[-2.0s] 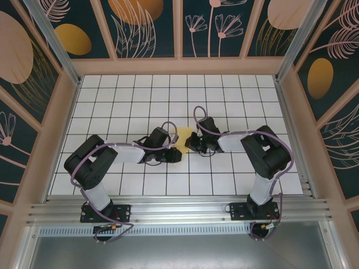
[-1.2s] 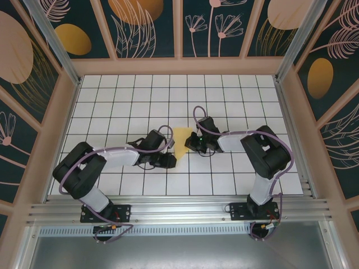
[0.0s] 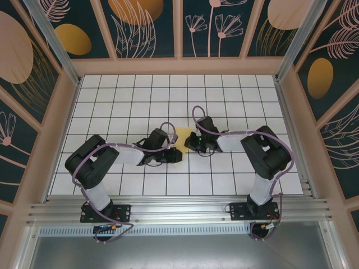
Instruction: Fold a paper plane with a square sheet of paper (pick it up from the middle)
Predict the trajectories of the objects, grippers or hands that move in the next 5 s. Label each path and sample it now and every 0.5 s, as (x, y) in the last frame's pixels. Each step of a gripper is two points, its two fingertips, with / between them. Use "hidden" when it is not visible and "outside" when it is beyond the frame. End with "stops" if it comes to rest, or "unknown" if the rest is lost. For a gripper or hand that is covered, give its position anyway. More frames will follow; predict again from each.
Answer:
robot's left gripper: (180, 158)/(182, 158) (180, 158)/(181, 158) (180, 159)/(181, 159) (180, 159)/(181, 159) (180, 159)/(181, 159) (180, 159)/(181, 159) (180, 159)/(181, 159) (180, 159)/(181, 159) (183, 149)/(185, 148) (185, 149)/(186, 148) (182, 150)/(183, 150)
robot's right gripper: (186, 145)/(187, 145) (183, 147)/(183, 147) (181, 152)/(181, 152) (183, 149)/(183, 150) (185, 146)/(185, 147) (192, 140)/(192, 141) (189, 136)/(190, 137) (183, 146)/(183, 146) stops

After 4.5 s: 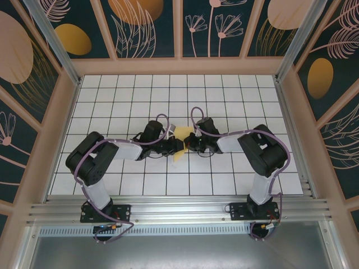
robot's left gripper: (185, 149)/(186, 148) (183, 150)/(183, 150) (182, 152)/(182, 151) (183, 151)/(183, 151) (182, 151)/(182, 151) (182, 151)/(182, 151) (183, 151)/(184, 150) (182, 154)/(183, 154) (181, 156)/(181, 156) (176, 160)/(177, 159) (178, 144)/(179, 143)

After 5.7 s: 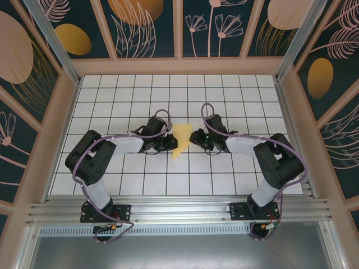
robot's left gripper: (176, 145)/(177, 145) (174, 146)/(175, 146) (174, 146)/(175, 146) (174, 144)/(176, 144) (173, 144)/(175, 143) (172, 142)/(174, 142) (166, 148)/(171, 148) (170, 151)/(175, 153) (170, 153)/(177, 155) (170, 151)/(175, 153) (170, 151)/(174, 152)
robot's right gripper: (191, 139)/(196, 142) (189, 140)/(194, 144) (187, 140)/(193, 143) (187, 138)/(192, 142) (183, 136)/(188, 140) (183, 139)/(185, 140) (182, 141)/(182, 142) (183, 143)/(184, 144) (181, 141)/(182, 142) stops

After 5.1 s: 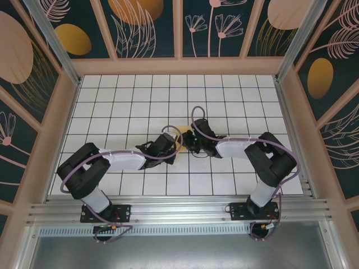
robot's right gripper: (179, 140)/(182, 142) (182, 135)/(187, 139) (186, 136)/(190, 137) (177, 140)/(179, 141) (174, 140)/(176, 141) (173, 140)/(175, 141) (172, 141)/(174, 142) (173, 140)/(174, 141) (173, 141)/(175, 142) (173, 141)/(175, 142) (174, 135)/(177, 136)

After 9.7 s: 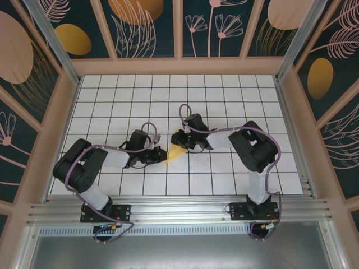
robot's left gripper: (167, 157)/(168, 157) (167, 157)/(167, 157) (164, 156)/(166, 155) (173, 152)/(175, 151) (171, 157)/(172, 156) (168, 157)/(170, 156) (173, 155)/(175, 154) (170, 158)/(173, 157) (170, 159)/(171, 158) (165, 162)/(167, 161) (174, 147)/(176, 146)

